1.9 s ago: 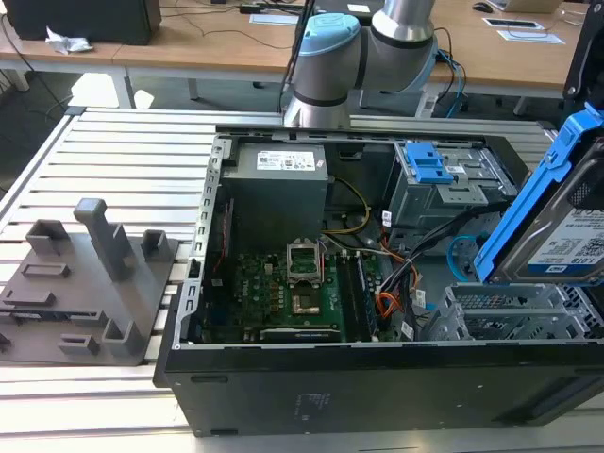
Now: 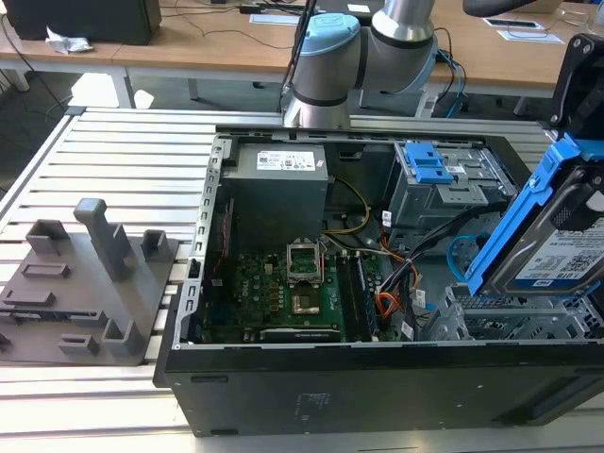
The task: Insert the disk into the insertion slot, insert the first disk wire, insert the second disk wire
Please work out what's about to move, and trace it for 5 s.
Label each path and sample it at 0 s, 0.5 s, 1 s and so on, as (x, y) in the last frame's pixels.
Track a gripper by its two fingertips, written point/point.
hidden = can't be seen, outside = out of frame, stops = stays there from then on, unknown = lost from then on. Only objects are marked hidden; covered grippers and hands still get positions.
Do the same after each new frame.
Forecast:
hard disk in blue caddy: (576, 225) (575, 226) (572, 229) (569, 232) (566, 236) (565, 238) (564, 238) (560, 241) (556, 245) (552, 248) (548, 252)
gripper: (548, 195)/(568, 221) (546, 198)/(566, 224) (544, 201)/(563, 227) (542, 204)/(561, 230) (539, 209)/(557, 235) (540, 211)/(558, 237) (537, 210)/(554, 235) (533, 213)/(549, 237) (530, 216)/(547, 240) (527, 220)/(543, 244) (523, 225)/(538, 249)

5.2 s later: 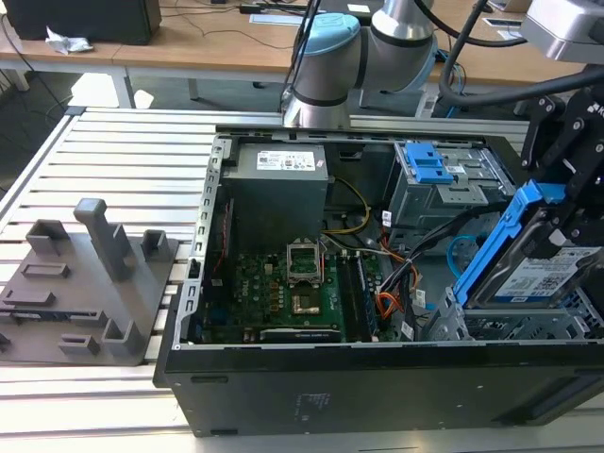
hard disk in blue caddy: (546, 253) (546, 254) (544, 255) (541, 260) (535, 266) (532, 269) (518, 286) (485, 325) stops
gripper: (522, 227)/(537, 251) (521, 227)/(536, 251) (520, 230)/(534, 254) (516, 235)/(530, 259) (511, 242)/(525, 266) (508, 246)/(522, 270) (508, 247)/(521, 271) (507, 246)/(521, 272) (506, 244)/(523, 274) (512, 256)/(516, 263) (514, 259)/(514, 259)

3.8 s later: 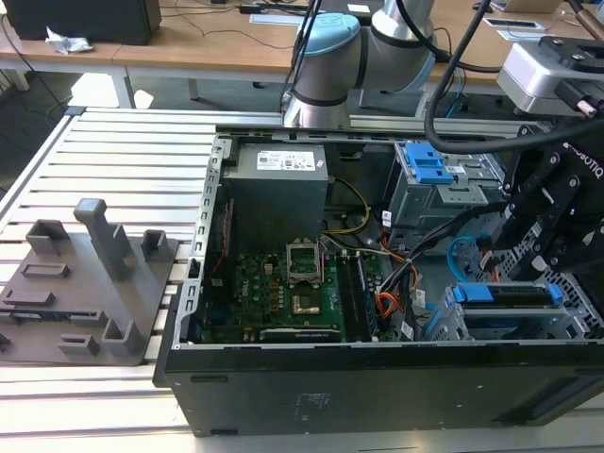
gripper: (506, 244)/(523, 274) (509, 251)/(519, 268) (514, 259)/(514, 259) (514, 259)/(514, 259) (521, 259)/(522, 259) (524, 260)/(525, 261) (523, 264)/(523, 264) (517, 271)/(518, 272) (516, 275)/(517, 276) stops

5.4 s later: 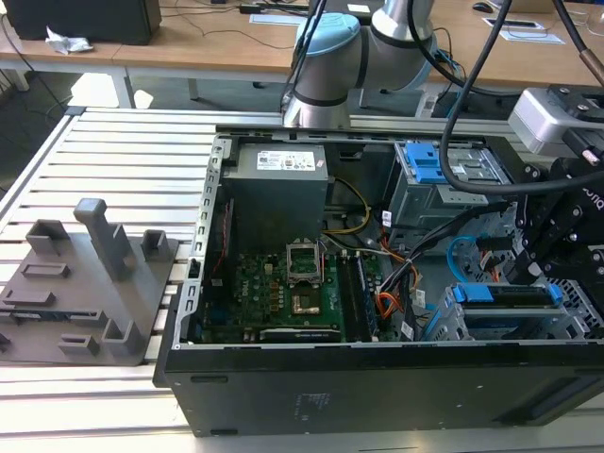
gripper: (520, 276)/(520, 277) (516, 270)/(523, 283) (513, 263)/(528, 290) (527, 262)/(544, 289) (533, 258)/(550, 286) (535, 256)/(552, 283) (530, 249)/(547, 276) (524, 239)/(540, 265) (522, 238)/(537, 263) (519, 240)/(534, 265) (514, 234)/(528, 258)

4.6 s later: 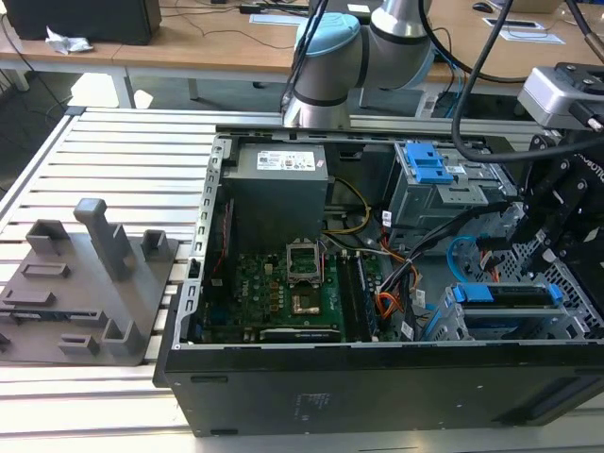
multicolored power wire with black connector: (493, 249) (493, 249) (493, 249) (493, 249) (493, 249) (492, 250) (491, 251) (494, 258) (497, 264) (502, 273) (506, 281)
gripper: (519, 240)/(533, 265) (512, 231)/(526, 255) (505, 224)/(518, 246) (501, 226)/(515, 247) (498, 230)/(511, 252) (496, 234)/(509, 255) (497, 237)/(507, 253) (500, 242)/(504, 248) (505, 252)/(509, 258) (517, 274)/(521, 281) (518, 275)/(522, 282)

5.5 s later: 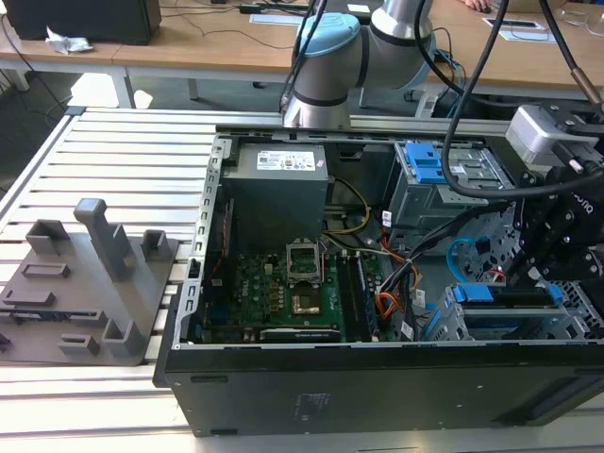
gripper: (517, 274)/(521, 281) (517, 273)/(522, 282) (517, 274)/(521, 281) (518, 274)/(521, 281) (519, 274)/(523, 281) (521, 275)/(524, 281) (527, 276)/(530, 282) stops

